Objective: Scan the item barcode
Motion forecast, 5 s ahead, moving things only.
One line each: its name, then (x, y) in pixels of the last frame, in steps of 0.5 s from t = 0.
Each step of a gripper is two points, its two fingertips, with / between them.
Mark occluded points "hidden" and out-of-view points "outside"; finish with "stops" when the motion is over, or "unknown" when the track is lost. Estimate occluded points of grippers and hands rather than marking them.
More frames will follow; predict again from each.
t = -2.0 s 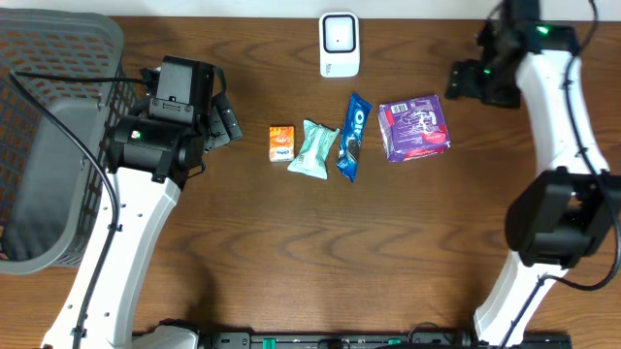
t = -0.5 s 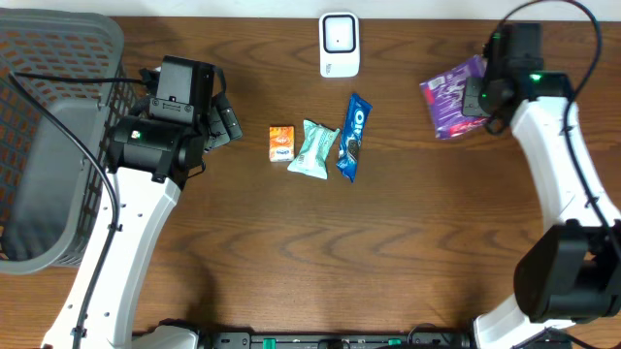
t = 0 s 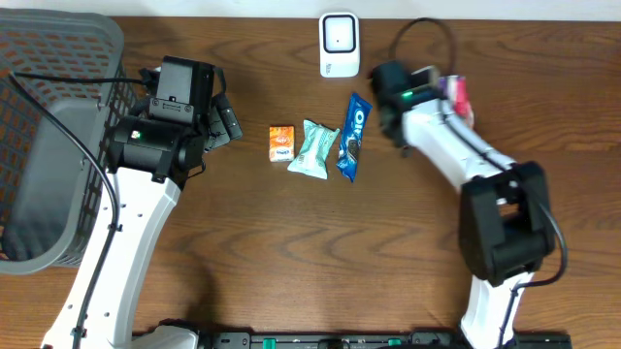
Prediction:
purple and pink packet: (450, 105) (393, 127) (393, 127) (393, 128) (390, 97) (366, 33) (372, 20) (463, 46) (555, 71) (595, 90) (601, 104)
robot's right gripper: (443, 119)/(443, 119) (396, 98)/(425, 90) (435, 96)/(458, 102) (407, 133)/(420, 139) (410, 123)/(411, 124) (370, 42)/(372, 43) (352, 27)/(354, 28) (442, 33)/(444, 34) (588, 72)/(589, 73) (596, 87)/outside (484, 71)/(506, 96)

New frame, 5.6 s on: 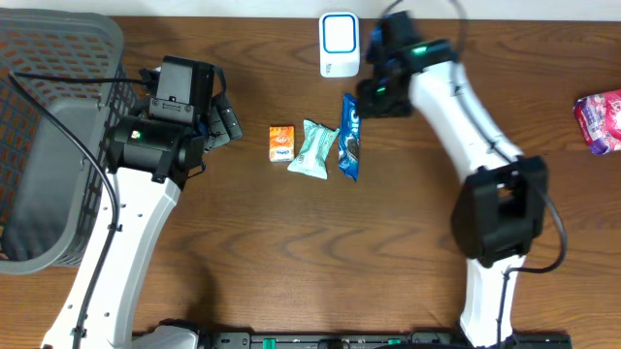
blue Oreo pack: (350, 137) (350, 137) (349, 138) (352, 135) (380, 129) (396, 133) (408, 140) (408, 140) (404, 138) (395, 132) (398, 144)
robot's right gripper: (356, 112)/(377, 111) (334, 134)/(354, 128) (346, 139)/(358, 135) (358, 140)/(358, 140) (372, 119)/(372, 119) (427, 137)/(435, 145) (401, 135)/(414, 138) (398, 129)/(421, 125) (405, 142)/(418, 140) (380, 125)/(380, 125) (398, 147)/(398, 147)

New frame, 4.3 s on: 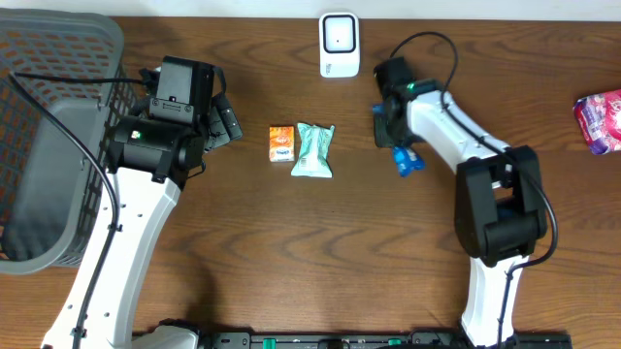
blue Oreo pack: (398, 137) (391, 126) (414, 146) (425, 146) (423, 149) (419, 153) (415, 156) (412, 158) (404, 147) (384, 101) (361, 61)
robot's right gripper: (396, 138)/(396, 138) (389, 128)/(389, 128) (434, 146)/(440, 154) (415, 124)/(447, 136) (410, 137)/(436, 146) (412, 145)/(412, 145) (405, 151)/(405, 152) (403, 147)/(417, 155) (400, 151)/(400, 151) (375, 74)/(375, 74) (349, 24)/(349, 24)

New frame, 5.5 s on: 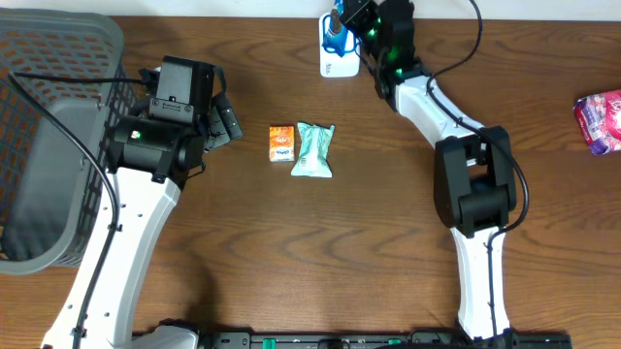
blue Oreo pack: (337, 21) (405, 29) (478, 73) (551, 116) (566, 125) stops
mint green packet: (313, 150) (313, 150) (313, 150) (313, 150) (313, 150) (313, 150) (313, 150) (335, 150) (352, 149) hidden (380, 154)
robot's right gripper: outside (424, 9)/(424, 9) (546, 75)/(546, 75) (548, 94)/(591, 105) (445, 78)/(479, 88) (330, 120)/(365, 122) (302, 135)/(329, 144) (317, 148)/(317, 148) (385, 135)/(385, 135) (422, 133)/(423, 132) (355, 146)/(378, 144)

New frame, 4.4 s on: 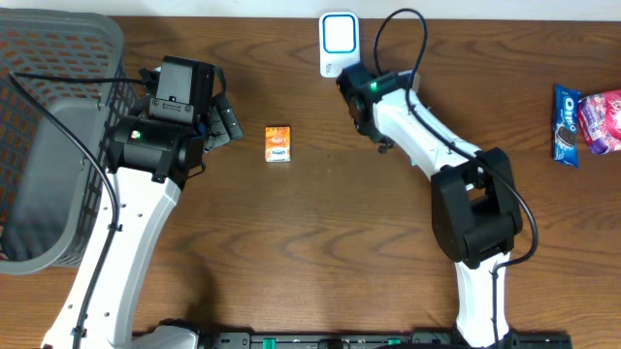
mint green packet: hidden (379, 153) (381, 156) (381, 156) (381, 155) (384, 151) (363, 136) (380, 153) (380, 153) (380, 153) (358, 92)
robot's right gripper: (424, 128)/(425, 128) (360, 143)/(382, 141) (348, 120)/(374, 116) (351, 148)/(376, 140) (370, 152)/(389, 145) (379, 141)/(380, 141) (358, 130)/(359, 130) (388, 145)/(400, 154) (374, 140)/(395, 141) (370, 156)/(386, 154) (374, 149)/(375, 149)

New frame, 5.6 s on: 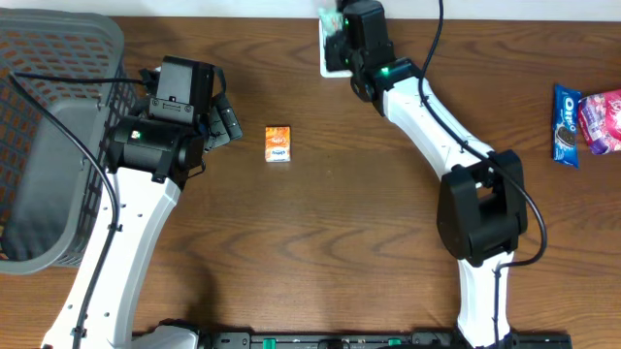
mint green packet: (332, 19) (337, 15) (464, 60) (521, 110) hidden hidden (532, 122) stops
small orange box: (278, 143) (278, 143) (278, 143) (278, 143) (278, 143) (278, 143) (278, 143) (277, 144) (277, 144) (307, 94) (337, 45)
robot's right gripper: (336, 35)/(336, 35) (349, 33)/(349, 33) (482, 68)/(483, 68) (527, 107)/(558, 108) (471, 102)/(511, 107) (377, 67)/(415, 69) (291, 130)/(318, 131) (277, 145)/(293, 148) (280, 151)/(280, 151) (286, 151)/(286, 151) (322, 132)/(322, 132)

